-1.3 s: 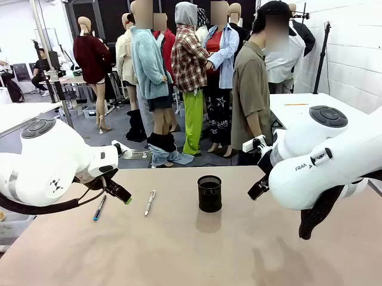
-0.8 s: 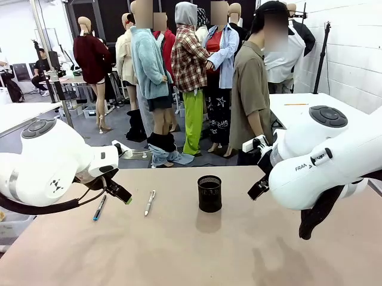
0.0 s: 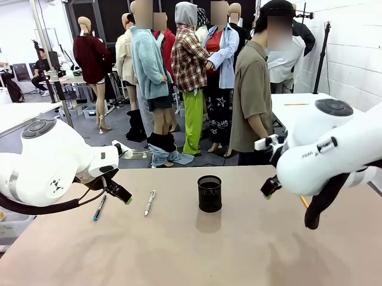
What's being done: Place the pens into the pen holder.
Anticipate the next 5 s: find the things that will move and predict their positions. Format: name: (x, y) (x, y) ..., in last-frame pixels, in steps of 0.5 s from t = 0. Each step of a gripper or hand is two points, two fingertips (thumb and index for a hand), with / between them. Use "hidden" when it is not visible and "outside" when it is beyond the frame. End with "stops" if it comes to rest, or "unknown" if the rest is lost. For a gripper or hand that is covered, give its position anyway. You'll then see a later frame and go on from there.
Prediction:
yellow pencil: (304, 201) (304, 201) (304, 201) (304, 201) (304, 201) (303, 202) (294, 198) (276, 188) (244, 161) (216, 147) (203, 154)
robot's right gripper: (286, 184)/(266, 195) (312, 186)/(289, 193) (315, 193)/(292, 196) (313, 197)/(290, 201) (313, 201)/(291, 204) (307, 201)/(295, 202) (301, 202)/(299, 202) (275, 187)/(274, 187) (244, 161)/(244, 162) (214, 148)/(214, 149) (202, 156)/(202, 157)

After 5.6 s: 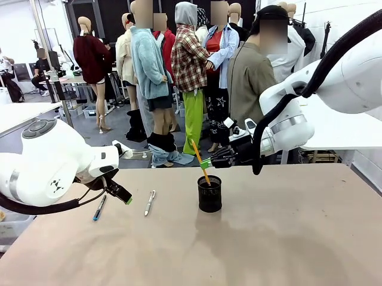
yellow pencil: (201, 164) (203, 183) stops
orange pencil: hidden hidden (276, 108) (265, 112) (250, 121) (243, 129) (241, 136) (240, 143) (238, 147) (236, 150) (234, 153)
dark marker with pink end: hidden hidden (276, 110) (265, 114) (249, 122) (241, 130) (239, 138) (238, 145) (235, 149) (233, 152) (231, 155)
slim white pen: hidden hidden hidden hidden hidden hidden hidden (239, 148) (237, 149) (236, 152) (233, 155)
hand on the left: outside outside (268, 125)/(267, 130) (233, 141)/(231, 145) (199, 158)/(196, 161) (199, 159)/(196, 162) outside outside outside outside outside
hand on the right: outside outside (281, 108)/(277, 112) (270, 113)/(266, 117) (252, 121)/(249, 126) (244, 131)/(242, 135) (246, 139)/(241, 142) (248, 146)/(240, 150) (247, 150)/(238, 154) (245, 153)/(235, 156) (244, 157)/(235, 160)
robot's left gripper: (129, 201)/(111, 190) (129, 201)/(111, 190) (129, 201)/(111, 190) (129, 201)/(111, 190) (129, 201)/(111, 190) (129, 201)/(111, 190) (113, 198)/(92, 193) (111, 200)/(89, 200) (112, 204)/(89, 204) (112, 209)/(90, 209) (113, 210)/(90, 210)
robot's right gripper: (201, 165)/(201, 166) (204, 170)/(204, 172) (224, 162)/(223, 168) (269, 156)/(264, 162) (303, 164)/(294, 168) (312, 169)/(301, 171) stops

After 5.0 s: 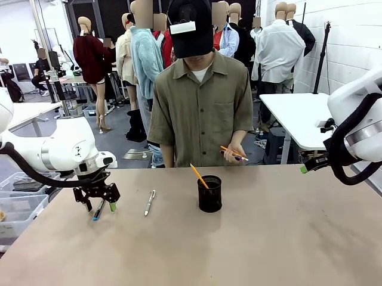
black and blue pen: (100, 208) (100, 208) (102, 208) (104, 209) (112, 201) (134, 189) (95, 203) (80, 190) (122, 166) (148, 160) (173, 155)
orange pencil: (234, 153) (236, 149) (229, 150) (212, 159) (208, 165) (210, 192) stops
dark marker with pink end: (231, 155) (232, 151) (224, 155) (205, 167) (204, 171) (208, 191) stops
slim white pen: (233, 155) (234, 150) (226, 152) (208, 165) (207, 171) (207, 188) stops
hand on the right: (244, 157)/(235, 160) (239, 149)/(236, 155) (224, 147)/(222, 154) (198, 153)/(199, 161) (195, 160)/(196, 167) (192, 167)/(190, 170) (217, 153)/(216, 157) (232, 157)/(233, 161) outside outside outside
robot's left gripper: (113, 210)/(90, 210) (111, 211)/(92, 211) (106, 210)/(97, 210) (104, 210)/(101, 210) (114, 202)/(112, 201) (133, 192)/(132, 191) (93, 208)/(94, 206) (80, 196)/(81, 193) (127, 169)/(128, 167) (167, 148)/(167, 146) (176, 151)/(176, 149)

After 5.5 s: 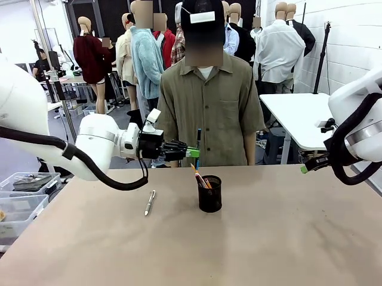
black and blue pen: (198, 149) (206, 157) (214, 164) (215, 166) (212, 189) (212, 194) stops
robot's left gripper: (200, 154)/(200, 153) (212, 163)/(212, 161) (217, 170)/(217, 168) (216, 170)/(216, 169) (214, 167)/(214, 160) (198, 151)/(196, 143) (157, 155)/(153, 147) (144, 173)/(137, 168) (142, 179)/(133, 176) (149, 188)/(138, 185) (154, 197)/(143, 194)

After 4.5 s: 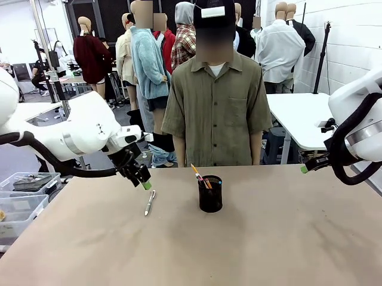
white pen with grey grip: (150, 203) (150, 203) (150, 203) (150, 203) (149, 203) (153, 195) (167, 173) (176, 165) (188, 157) (201, 157) (207, 162)
robot's left gripper: (149, 188)/(138, 185) (154, 197)/(143, 194) (156, 199)/(144, 196) (155, 202)/(145, 199) (151, 202)/(149, 201) (154, 195)/(152, 194) (171, 171)/(170, 170) (179, 161)/(179, 160) (191, 155)/(191, 154) (203, 156)/(202, 155) (211, 163)/(211, 162)

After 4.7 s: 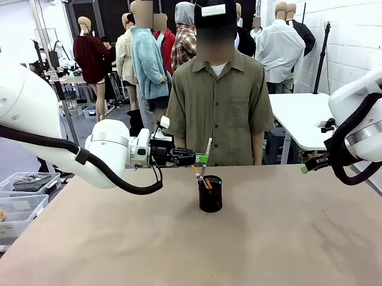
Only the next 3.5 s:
white pen with grey grip: (206, 160) (207, 163) (208, 167) (210, 174) (213, 186) stops
robot's left gripper: (208, 160)/(207, 158) (211, 166)/(211, 165) (211, 167)/(210, 166) (211, 166)/(208, 161) (193, 157)/(189, 148) (151, 166)/(145, 159) (121, 182)/(112, 177) (119, 183)/(110, 178)

